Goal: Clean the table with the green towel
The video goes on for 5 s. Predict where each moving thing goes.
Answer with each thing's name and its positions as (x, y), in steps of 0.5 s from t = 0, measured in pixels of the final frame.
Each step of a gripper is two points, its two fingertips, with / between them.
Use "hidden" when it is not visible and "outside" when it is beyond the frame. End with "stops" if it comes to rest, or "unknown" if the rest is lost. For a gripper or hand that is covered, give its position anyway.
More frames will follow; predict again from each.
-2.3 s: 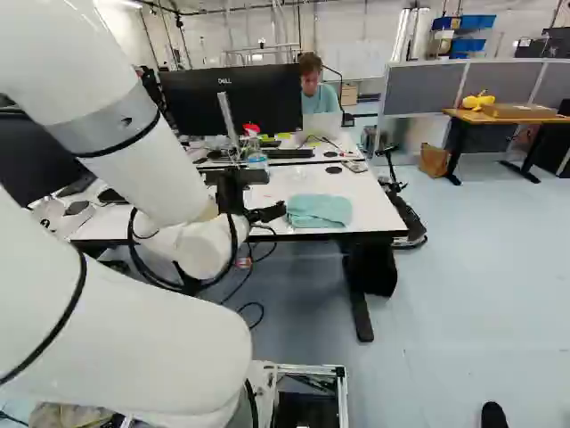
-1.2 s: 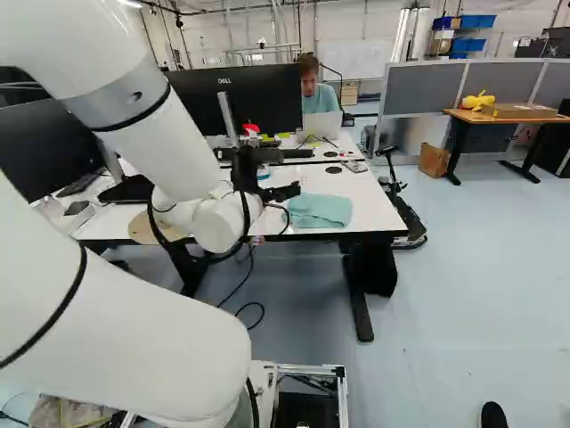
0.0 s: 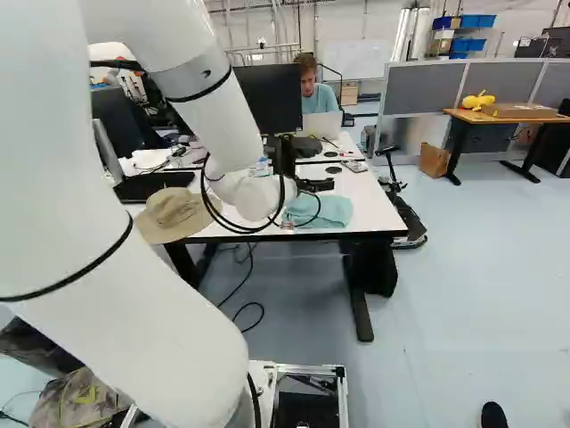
green towel: (318, 210) (318, 210) (318, 210) (318, 210) (319, 210) (319, 210) (311, 208) (302, 205) (292, 201) (279, 201) (266, 201)
robot's right gripper: (295, 178)/(332, 183) (308, 189)/(344, 196) (309, 199)/(344, 207) (308, 206)/(343, 214) (314, 208)/(338, 213) (324, 210)/(329, 211) (321, 202)/(326, 203) (307, 193)/(313, 194) (293, 194)/(298, 194) (279, 194)/(285, 194) (266, 194)/(271, 194)

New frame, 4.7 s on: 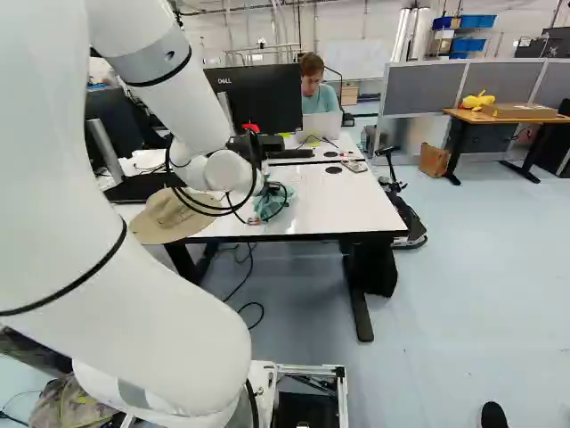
green towel: (273, 201) (261, 202) (259, 205) (258, 211) (262, 211) (272, 208) (277, 204) (272, 201) (264, 200) (251, 204) (246, 212)
robot's right gripper: (274, 194)/(279, 194) (262, 194)/(267, 194) (262, 201)/(267, 201) (261, 213)/(267, 212) (266, 213)/(271, 213) (280, 210)/(285, 210) (284, 203)/(289, 203) (279, 197)/(284, 197) (267, 197)/(272, 197) (256, 202)/(261, 202) (251, 210)/(256, 209)

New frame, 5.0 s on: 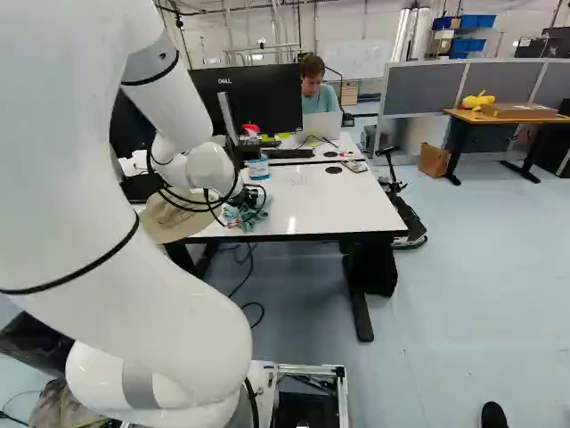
green towel: (246, 212) (253, 214) (263, 212) (269, 207) (270, 202) (265, 199) (257, 198) (248, 202) (250, 207) (249, 210) (247, 212)
robot's right gripper: (251, 210)/(256, 209) (259, 215)/(264, 214) (272, 212)/(277, 212) (280, 205)/(285, 205) (281, 198)/(286, 198) (274, 193)/(278, 193) (262, 193)/(266, 193) (253, 199)/(258, 198) (255, 205)/(260, 205) (262, 211)/(268, 211) (263, 205)/(268, 205)

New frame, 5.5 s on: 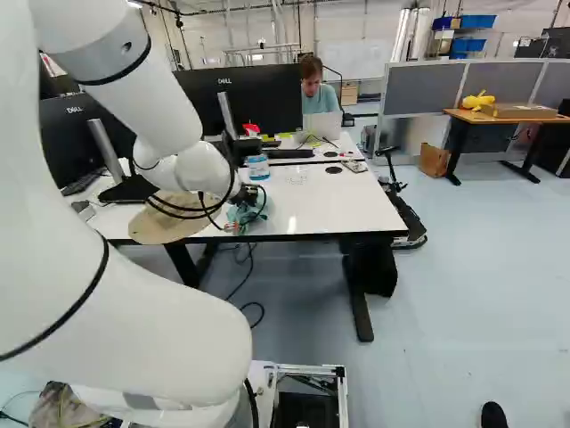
green towel: (245, 214) (240, 214) (251, 206) (256, 197) (260, 190) (262, 187) (263, 189) (263, 191) (265, 193) (267, 194) (271, 195)
robot's right gripper: (251, 206)/(257, 206) (246, 207)/(252, 207) (253, 198)/(259, 197) (260, 190)/(265, 189) (261, 183)/(266, 183) (264, 177)/(269, 177) (265, 183)/(270, 183) (266, 190)/(271, 190) (266, 192)/(270, 191) (266, 195)/(271, 195) (275, 198)/(280, 198)

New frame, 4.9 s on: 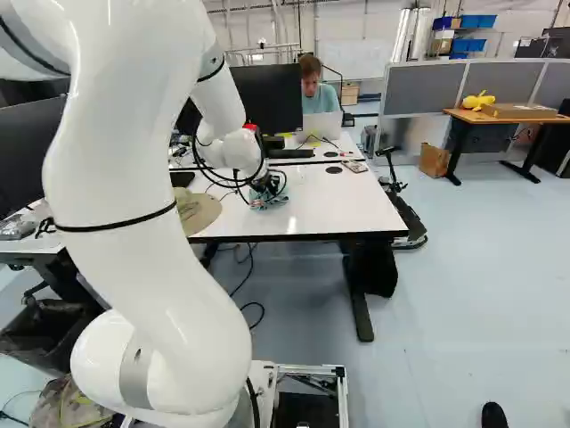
green towel: (269, 195) (274, 196) (266, 194) (256, 197) (258, 200) (267, 199) (272, 197) (266, 195) (260, 196) (255, 195) (249, 200)
robot's right gripper: (273, 198)/(277, 198) (281, 196)/(285, 196) (271, 193)/(276, 193) (260, 197)/(265, 197) (264, 201)/(268, 201) (276, 201)/(281, 201) (279, 195)/(284, 195) (269, 195)/(273, 195) (262, 195)/(267, 195) (260, 189)/(265, 188) (252, 194)/(257, 194)

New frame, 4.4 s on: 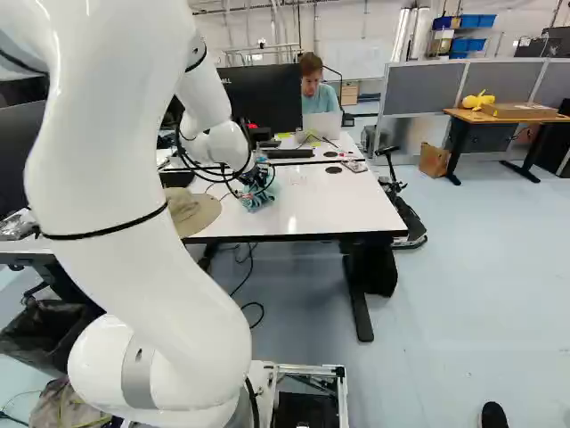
green towel: (256, 194) (250, 199) (244, 205) (239, 210) (236, 211) (235, 211) (235, 211) (236, 209) (242, 199) (251, 188) (261, 185)
robot's right gripper: (261, 189)/(266, 189) (253, 193)/(258, 192) (247, 200)/(252, 199) (239, 206)/(245, 205) (235, 206)/(240, 206) (232, 206)/(237, 206) (233, 206)/(238, 207) (233, 205)/(238, 206) (239, 190)/(244, 192) (249, 182)/(254, 183) (262, 178)/(266, 179)

